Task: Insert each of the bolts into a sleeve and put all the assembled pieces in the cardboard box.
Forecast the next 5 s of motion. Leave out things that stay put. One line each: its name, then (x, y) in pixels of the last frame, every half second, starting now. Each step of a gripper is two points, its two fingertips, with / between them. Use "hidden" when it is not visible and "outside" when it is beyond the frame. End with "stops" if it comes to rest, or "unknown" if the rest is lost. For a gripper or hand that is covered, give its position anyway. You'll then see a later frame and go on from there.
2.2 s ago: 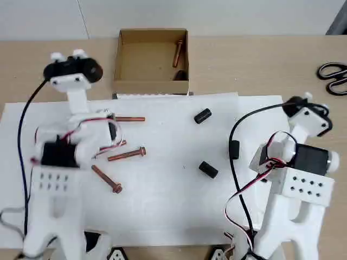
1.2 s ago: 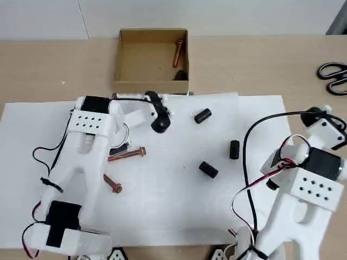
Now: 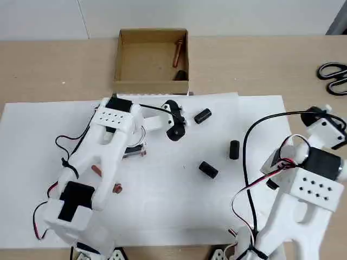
copper bolt: (128, 155) (120, 184) stops
left gripper: (128, 151)/(131, 158) (133, 153)/(135, 161) (127, 143)/(130, 151) (120, 134)/(124, 142) (113, 124)/(119, 132) (111, 117)/(118, 125) (118, 128)/(123, 138) (120, 150)/(123, 159) (120, 163)/(122, 172) (119, 176)/(121, 185) (119, 183)/(120, 192)

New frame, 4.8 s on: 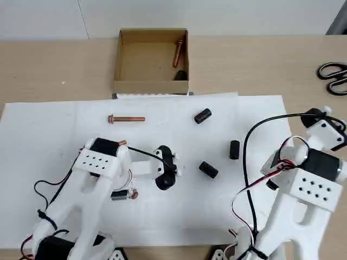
copper bolt: (120, 184) (121, 184) (120, 184) (120, 184) (120, 184) (121, 181) (123, 178) (124, 175) (124, 175) (124, 174) (125, 171)
left gripper: (119, 184)/(120, 193) (120, 182)/(121, 191) (118, 177)/(119, 185) (119, 177)/(120, 186) (119, 182)/(123, 200) (120, 179)/(124, 196) (121, 176)/(124, 188) (122, 173)/(125, 186) (122, 174)/(127, 193) (123, 172)/(126, 186) (123, 170)/(128, 185)

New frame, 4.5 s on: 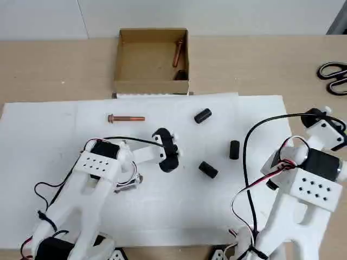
copper bolt: (124, 174) (125, 171) (126, 169) stops
left gripper: (123, 172)/(126, 186) (123, 170)/(128, 185) (124, 168)/(129, 184) (124, 170)/(129, 185) (123, 168)/(127, 178) (121, 163)/(126, 174) (118, 159)/(126, 170) (115, 154)/(125, 167) (121, 158)/(127, 174) (122, 159)/(127, 177) (130, 162)/(133, 181)

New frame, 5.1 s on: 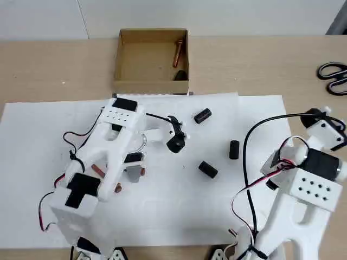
copper bolt: (127, 169) (127, 166) (125, 159) (115, 139) (105, 119) (85, 111) (80, 118) (94, 126) (113, 132) (129, 139) (142, 149)
black sleeve: (274, 183) (274, 183) (274, 183) hidden hidden (234, 141) (229, 133) (214, 132) (181, 145) (163, 157) (162, 165)
left gripper: (131, 162)/(134, 182) (132, 161)/(134, 173) (130, 155)/(132, 162) (116, 136)/(121, 141) (103, 117)/(111, 121) (80, 108)/(91, 109) (74, 113)/(87, 109) (86, 122)/(99, 116) (102, 127)/(114, 121) (116, 133)/(129, 128) (130, 142)/(143, 138)
right gripper: (269, 179)/(279, 185) (269, 179)/(279, 185) (266, 177)/(277, 183) (252, 167)/(263, 172) (238, 158)/(249, 161) (229, 146)/(242, 148) (222, 133)/(236, 133) (206, 132)/(221, 129) (174, 146)/(187, 140) (157, 159)/(168, 151) (155, 166)/(166, 158)

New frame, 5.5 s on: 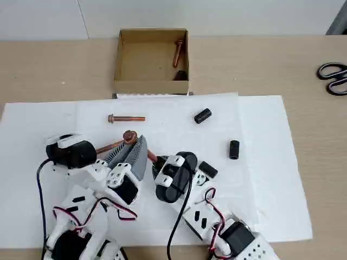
copper bolt: (142, 148) (144, 151) (146, 153) (154, 164) (157, 167) (158, 167) (161, 169) (162, 169) (190, 153) (217, 146) (218, 116)
black sleeve: (162, 165) (161, 165) (160, 166) (159, 167) (159, 167) (159, 166) (160, 167) (161, 167) (190, 152) (217, 146) (217, 117)
left gripper: (130, 140)/(143, 136) (132, 143)/(144, 138) (135, 145)/(146, 141) (145, 158)/(156, 154) (148, 159)/(159, 158) (149, 159)/(161, 159) (139, 150)/(164, 160) (128, 139)/(140, 140) (83, 140)/(89, 139) (78, 143)/(84, 142) (80, 144)/(85, 144)
right gripper: (155, 166)/(166, 158) (154, 167)/(166, 158) (153, 167)/(165, 159) (153, 168)/(164, 160) (153, 168)/(165, 160) (153, 167)/(165, 159) (153, 168)/(165, 159) (153, 167)/(166, 158) (181, 152)/(195, 146) (209, 145)/(223, 143) (209, 118)/(224, 115)

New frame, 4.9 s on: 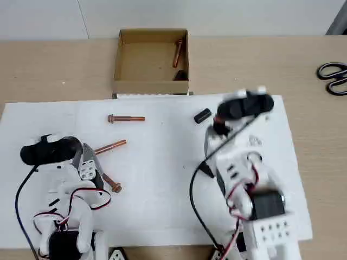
copper bolt: (221, 127) (205, 73) (191, 61) (176, 59) (168, 62) (163, 67) (165, 69) (168, 71) (172, 73) stops
black sleeve: (221, 128) (205, 73) (190, 60) (176, 58) (168, 62) (162, 67) (164, 69) (168, 70) (172, 71) stops
left gripper: (79, 144)/(85, 143) (81, 146)/(86, 146) (84, 148)/(89, 148) (86, 149)/(92, 149) (87, 149)/(92, 149) (87, 149)/(93, 149) (88, 151)/(93, 151) (89, 152)/(94, 152) stops
right gripper: (212, 128)/(228, 126) (198, 76)/(211, 72) (184, 63)/(196, 59) (170, 61)/(181, 57) (163, 65)/(174, 60) (159, 70)/(168, 64) (162, 73)/(172, 69) (168, 74)/(179, 75) (173, 76)/(185, 81) (174, 85)/(189, 93) (175, 93)/(192, 104)

